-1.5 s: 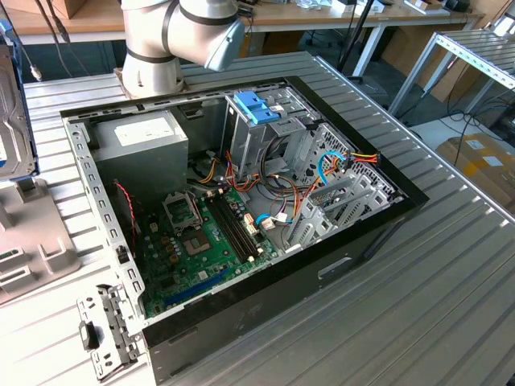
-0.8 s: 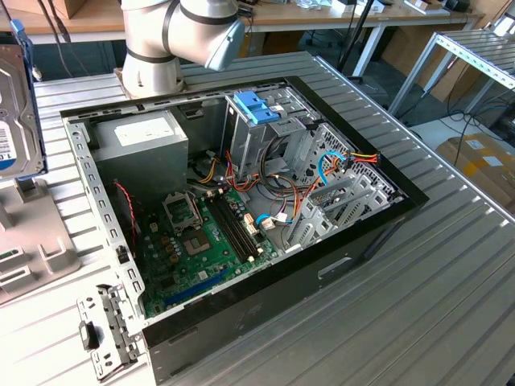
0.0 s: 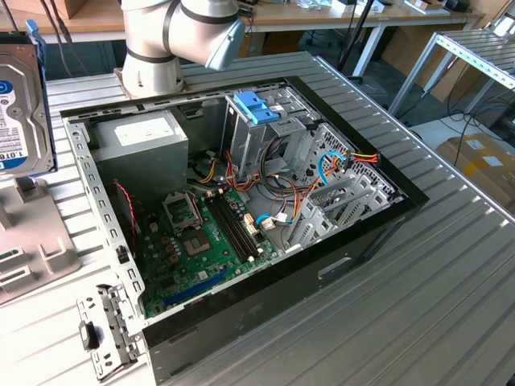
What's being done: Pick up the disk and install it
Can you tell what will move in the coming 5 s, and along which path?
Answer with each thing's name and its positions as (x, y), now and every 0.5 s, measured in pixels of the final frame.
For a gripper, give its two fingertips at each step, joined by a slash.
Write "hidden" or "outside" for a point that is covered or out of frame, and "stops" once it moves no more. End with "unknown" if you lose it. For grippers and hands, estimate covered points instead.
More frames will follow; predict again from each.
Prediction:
hard disk in blue caddy: (20, 109) (22, 109) (23, 108) (25, 108) (27, 107) (28, 107) (29, 107) (30, 107) (31, 107) stops

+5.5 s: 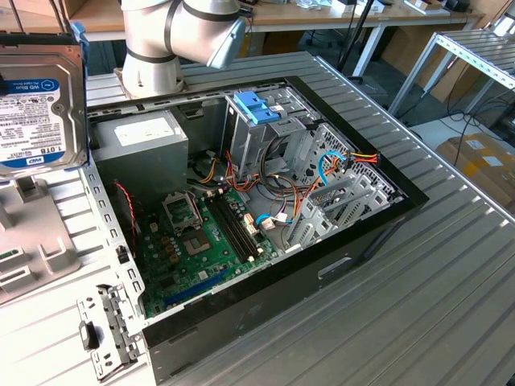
hard disk in blue caddy: (36, 107) (37, 108) (39, 108) (41, 109) (43, 111) (45, 112) (47, 113) (49, 113) (51, 114) (53, 115) (55, 117)
gripper: outside/(3, 108) outside/(7, 108) (1, 89)/(10, 108) (5, 90)/(13, 109) (11, 91)/(20, 110) (15, 91)/(24, 110) (18, 91)/(27, 110) (21, 92)/(30, 111) (24, 92)/(33, 111) (27, 93)/(36, 112) (30, 94)/(39, 113)

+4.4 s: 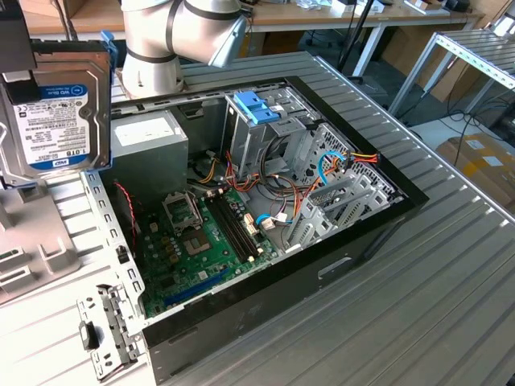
hard disk in blue caddy: (52, 115) (55, 117) (57, 118) (59, 120) (61, 121) (65, 124) (70, 126) (75, 129) (81, 132) (86, 135) (91, 138)
gripper: (26, 93)/(36, 111) (29, 94)/(38, 112) (32, 95)/(41, 114) (34, 96)/(44, 115) (38, 98)/(48, 117) (43, 101)/(53, 120) (50, 103)/(60, 122) (56, 106)/(66, 125) (60, 108)/(71, 127) (66, 111)/(77, 131) (73, 115)/(84, 135)

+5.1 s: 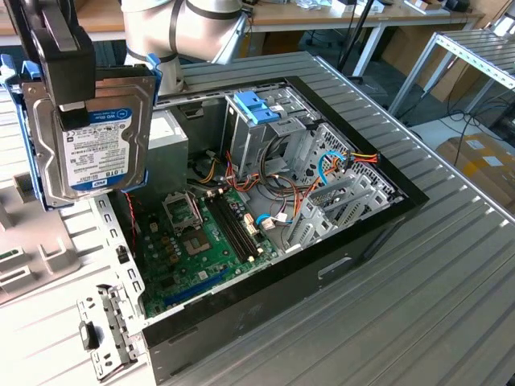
hard disk in blue caddy: (92, 138) (97, 140) (102, 142) (106, 144) (112, 147) (116, 149) (120, 151) (126, 153) (141, 159) (149, 163) (154, 164)
gripper: (73, 116)/(85, 135) (77, 118)/(89, 137) (82, 120)/(93, 139) (88, 122)/(99, 142) (92, 124)/(104, 144) (96, 126)/(108, 146) (100, 128)/(112, 148) (105, 130)/(117, 150) (118, 136)/(130, 157) (129, 141)/(143, 162) (134, 143)/(147, 164)

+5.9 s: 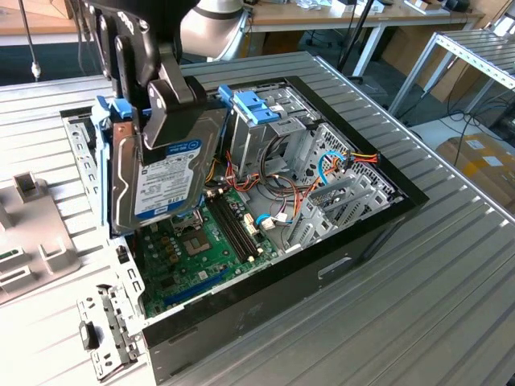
hard disk in blue caddy: (163, 166) (171, 167) (179, 168) (185, 169) (191, 169) (196, 170) (201, 171) (206, 173) (210, 176) (214, 177) (219, 178)
gripper: (147, 145)/(161, 165) (155, 146)/(169, 166) (163, 146)/(177, 166) (170, 146)/(184, 167) (175, 147)/(190, 167) (180, 148)/(195, 168) (185, 150)/(199, 170) (190, 152)/(206, 172) (194, 153)/(209, 174) (198, 155)/(214, 175) (205, 155)/(221, 175)

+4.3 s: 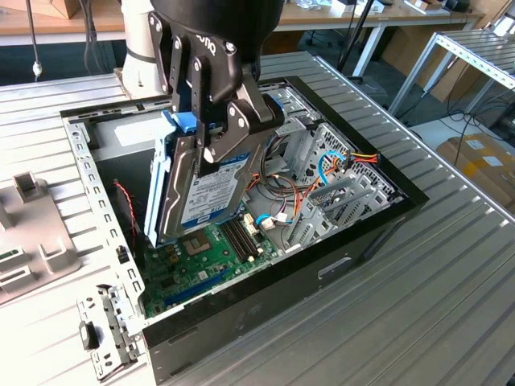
hard disk in blue caddy: (212, 177) (217, 178) (222, 179) (224, 179) (227, 179) (230, 179) (232, 179) (234, 180) (237, 181) (240, 181) (244, 181)
gripper: (197, 154)/(212, 175) (202, 155)/(217, 176) (207, 155)/(223, 175) (210, 155)/(226, 175) (213, 155)/(229, 175) (216, 155)/(232, 176) (219, 155)/(235, 176) (221, 156)/(237, 176) (224, 156)/(240, 176) (228, 156)/(245, 176) (231, 156)/(247, 176)

